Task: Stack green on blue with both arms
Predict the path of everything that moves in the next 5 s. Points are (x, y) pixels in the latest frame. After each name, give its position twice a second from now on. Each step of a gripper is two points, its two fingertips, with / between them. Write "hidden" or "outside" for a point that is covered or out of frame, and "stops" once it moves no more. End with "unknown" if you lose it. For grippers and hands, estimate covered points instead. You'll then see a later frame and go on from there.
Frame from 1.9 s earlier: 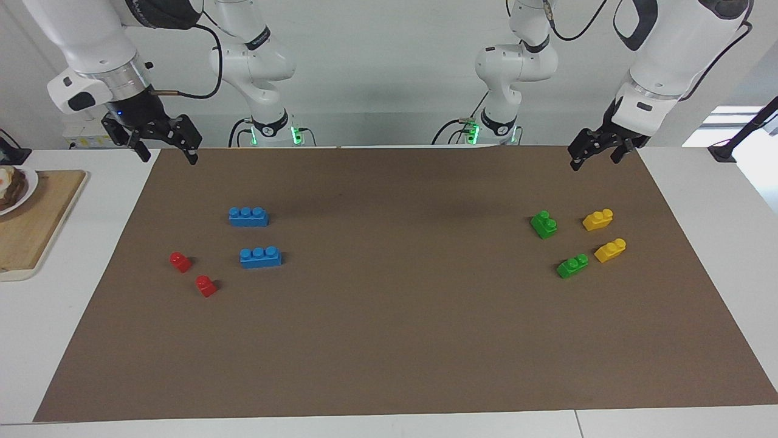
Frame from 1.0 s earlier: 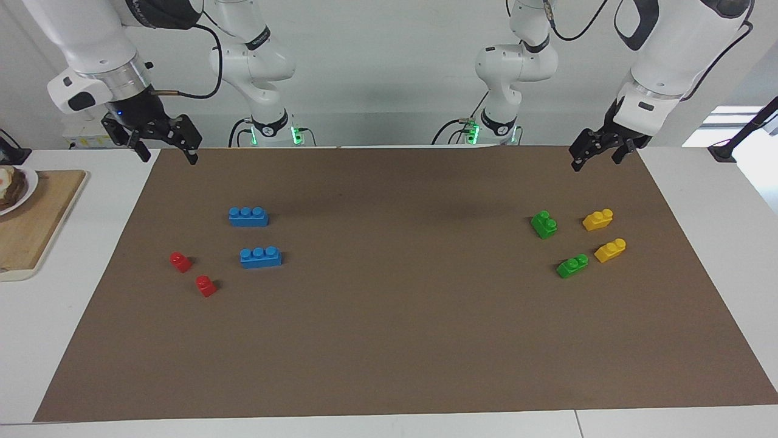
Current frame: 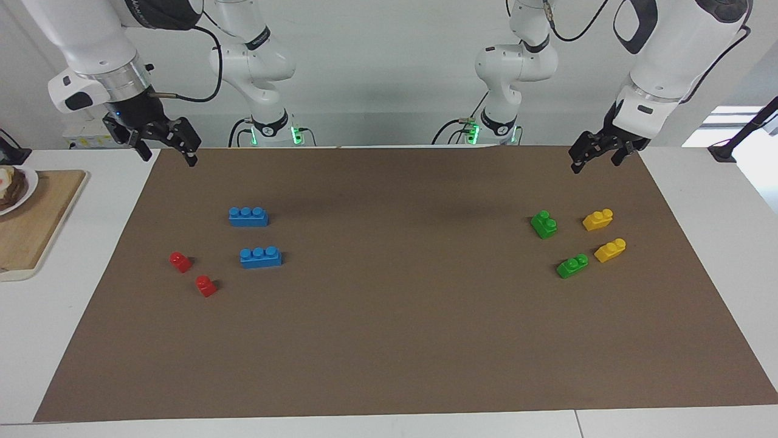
long blue brick: (260, 257) (260, 257) (260, 257) (260, 257) (260, 257) (260, 257) (260, 257) (260, 257) (260, 257) (261, 255) (289, 254)
robot's left gripper: (579, 170)/(615, 162) (579, 184)/(613, 176) (559, 194)/(590, 186) (542, 203)/(572, 196) (536, 213)/(564, 205) (531, 221)/(559, 213) (532, 227)/(558, 218) (533, 228)/(556, 219) (540, 228)/(549, 224) (550, 229)/(558, 223) (546, 230)/(552, 223)
robot's right gripper: (150, 158)/(192, 164) (196, 155)/(212, 179) (219, 176)/(216, 207) (227, 198)/(228, 229) (231, 220)/(231, 250) (235, 228)/(234, 258) (243, 241)/(242, 270) (248, 243)/(246, 271) (250, 246)/(248, 271) (251, 255)/(251, 265) (278, 256)/(279, 267)

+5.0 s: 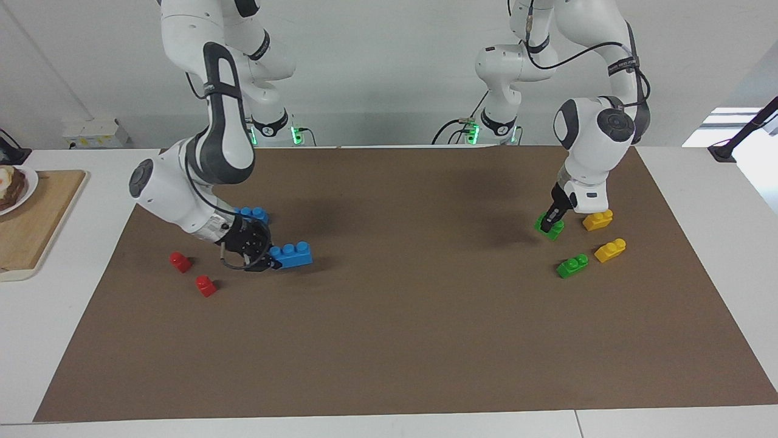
long blue brick: (291, 254) (384, 238) (413, 238) (418, 243) stops
green brick: (550, 225) (543, 226) (514, 234) (484, 232) (450, 226) (440, 226) (432, 231) (430, 233) stops
robot's left gripper: (546, 230)/(552, 223) (543, 232)/(545, 223) (518, 240)/(515, 230) (490, 238)/(483, 228) (449, 231)/(444, 221) (440, 231)/(435, 221) (436, 237)/(432, 227) (433, 238)/(429, 229) (428, 238)/(424, 229) stops
robot's right gripper: (281, 255)/(282, 266) (370, 239)/(371, 249) (400, 237)/(400, 247) (406, 242)/(406, 251) stops

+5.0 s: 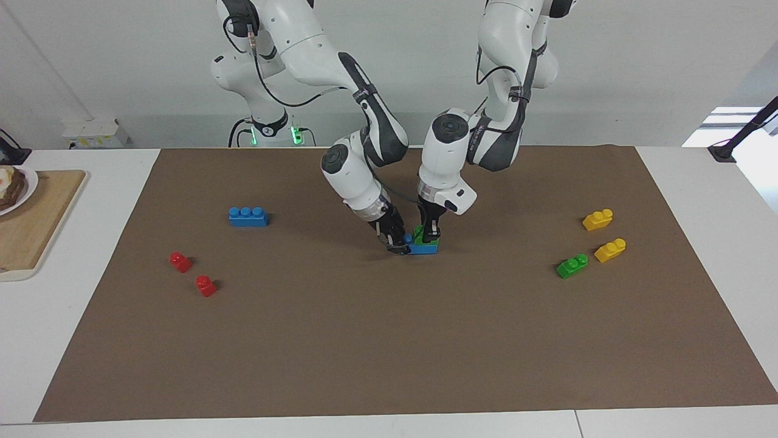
robot's left gripper: (427, 242)/(425, 232) (429, 254)/(424, 229) (459, 249)/(449, 221) (499, 227)/(492, 197) (544, 218)/(546, 190) (567, 205)/(583, 182) (567, 201)/(586, 181) (588, 189)/(620, 177) stops
robot's right gripper: (407, 243)/(408, 252) (407, 243)/(407, 254) (398, 240)/(397, 267) (371, 237)/(368, 266) (288, 237)/(295, 263) (219, 224)/(242, 239) (182, 184)/(221, 187) (166, 169)/(208, 170) (163, 169)/(206, 171) (155, 171)/(198, 174) (153, 173)/(197, 174)

